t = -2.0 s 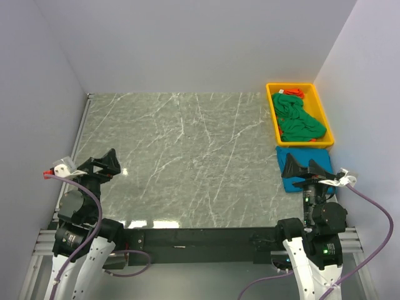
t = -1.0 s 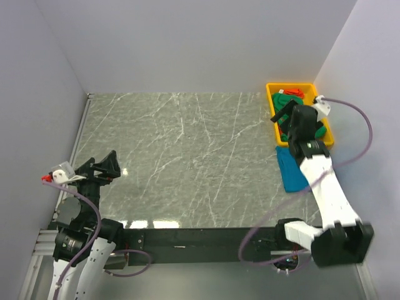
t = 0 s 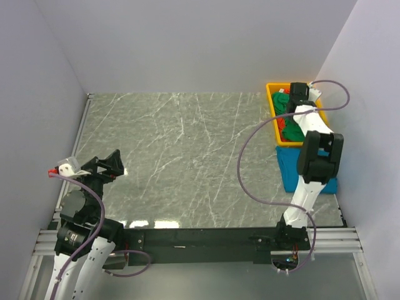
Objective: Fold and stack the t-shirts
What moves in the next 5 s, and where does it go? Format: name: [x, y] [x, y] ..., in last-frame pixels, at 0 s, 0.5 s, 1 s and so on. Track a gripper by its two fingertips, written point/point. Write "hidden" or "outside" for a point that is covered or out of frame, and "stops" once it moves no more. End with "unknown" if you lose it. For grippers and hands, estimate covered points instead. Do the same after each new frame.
green t-shirt: [296, 118] [262, 103] [177, 156] [173, 164] [173, 164] [176, 163] [187, 159] [193, 157] [198, 154] [191, 157] [191, 157]
robot's left gripper: [97, 157]/[117, 150] [96, 158]/[115, 151] [100, 158]/[119, 151] [116, 161]/[136, 152] [123, 175]/[139, 161] [126, 191]/[140, 176] [137, 190]/[150, 178] [156, 182]/[156, 182] [157, 174]/[161, 173] [138, 184]/[151, 175] [144, 186]/[154, 180]
robot's right gripper: [293, 118]/[293, 118] [259, 71]/[259, 71] [167, 110]/[182, 107] [217, 147]/[231, 147] [215, 152]/[227, 154] [225, 147]/[225, 147] [237, 137]/[237, 137] stops

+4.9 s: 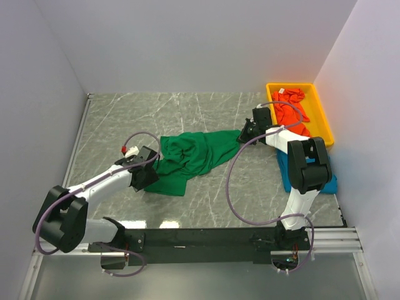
green t-shirt: [191, 157] [191, 157] [190, 158] [193, 148] [186, 152] [182, 154] stops
robot's left gripper: [143, 186]/[154, 180] [142, 189]/[153, 183] [143, 183]/[143, 183] [121, 148]/[121, 148] [114, 144]/[114, 144] stops
robot's right gripper: [237, 140]/[237, 140] [237, 140]/[237, 140] [239, 142]/[239, 142] [248, 132]/[249, 132] [244, 118]/[251, 120] [243, 131]/[253, 136] [237, 132]/[244, 138] [234, 132]/[241, 138] [236, 134]/[239, 137] [235, 133]/[238, 136] [233, 130]/[237, 134]

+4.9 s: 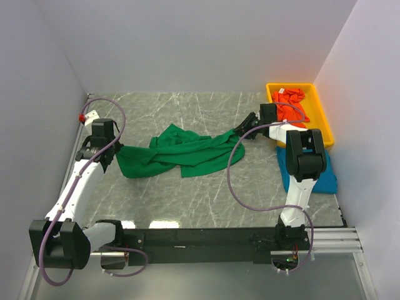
green t-shirt: [182, 154] [182, 154] [182, 154] [182, 154] [181, 152] [175, 106] [139, 114] [170, 164] [190, 180] [191, 172] [191, 171]
robot's left gripper: [114, 145]/[114, 145] [114, 145]/[114, 145] [113, 145]/[113, 145] [113, 145]/[113, 145] [112, 144]/[112, 144] [75, 54]/[75, 54] outside [38, 77]/[38, 77] [121, 117]/[121, 117] [133, 100]/[133, 100] [134, 111]/[134, 111]
robot's right gripper: [233, 130]/[236, 134] [232, 131]/[237, 137] [233, 132]/[236, 135] [237, 133]/[237, 133] [237, 131]/[237, 131] [249, 68]/[249, 68] [291, 71]/[291, 71] [290, 92]/[290, 92] [256, 131]/[256, 131] [253, 112]/[253, 112] [253, 115]/[253, 115]

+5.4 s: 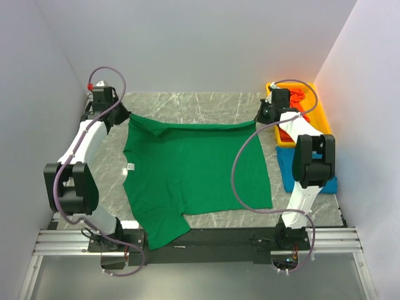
robot's left gripper: [130, 114]/[130, 114] [129, 137]/[129, 137] [131, 149]/[131, 149] [135, 164]/[135, 164] [135, 172]/[136, 172] [124, 168]/[135, 155] [127, 145]/[136, 136] [127, 144]/[128, 143] [121, 145]/[129, 138] [128, 135]/[144, 130] [162, 165]/[168, 165]
robot's right gripper: [255, 119]/[255, 119] [257, 128]/[257, 128] [257, 130]/[257, 130] [262, 140]/[262, 140] [259, 145]/[263, 146] [252, 141]/[261, 145] [245, 131]/[253, 135] [246, 131]/[252, 136] [249, 129]/[255, 134] [234, 129]/[244, 132] [232, 165]/[243, 166]

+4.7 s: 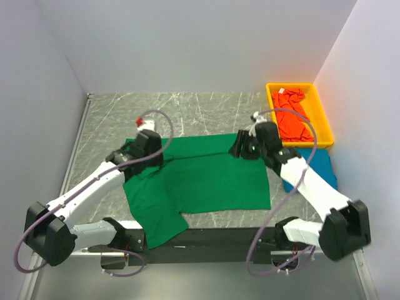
robot's left gripper: [152, 158]/[161, 157] [165, 165]/[170, 165] [163, 163]/[168, 164] [163, 163]/[167, 163] [166, 162]/[166, 162] [175, 159]/[177, 159] [153, 165]/[168, 160] [142, 182]/[151, 175] [146, 179]/[152, 174] [146, 180]/[153, 175] [149, 179]/[149, 179]
robot's right gripper: [229, 151]/[240, 152] [234, 166]/[244, 166] [234, 170]/[244, 170] [234, 171]/[244, 171] [234, 171]/[244, 171] [233, 171]/[243, 171] [214, 171]/[223, 172] [187, 164]/[195, 164] [177, 164]/[184, 163] [175, 163]/[180, 162] [177, 163]/[177, 163]

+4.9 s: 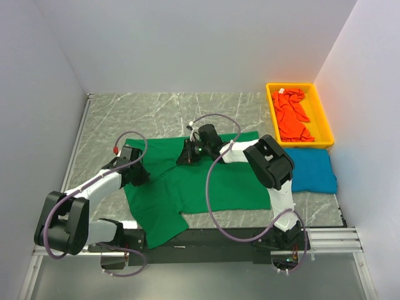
green t-shirt: [190, 178] [190, 178] [190, 178] [190, 178] [190, 178] [188, 178] [181, 178] [181, 178] [180, 176] [181, 168] [183, 161]
robot's left gripper: [149, 178]/[149, 178] [144, 176]/[144, 176] [144, 181]/[144, 181] [128, 173]/[138, 164] [127, 147]/[129, 145] [127, 149]/[128, 148] [117, 151]/[124, 143] [128, 147]/[139, 140] [136, 158]/[147, 152] [140, 146]/[150, 141] [143, 137]/[154, 130]
robot's right gripper: [176, 163]/[177, 163] [178, 165]/[178, 165] [177, 167]/[177, 167] [187, 156]/[194, 156] [230, 135]/[236, 138] [235, 137]/[240, 141] [236, 131]/[242, 135] [224, 142]/[231, 143] [224, 141]/[231, 142] [225, 130]/[232, 131] [229, 120]/[235, 122]

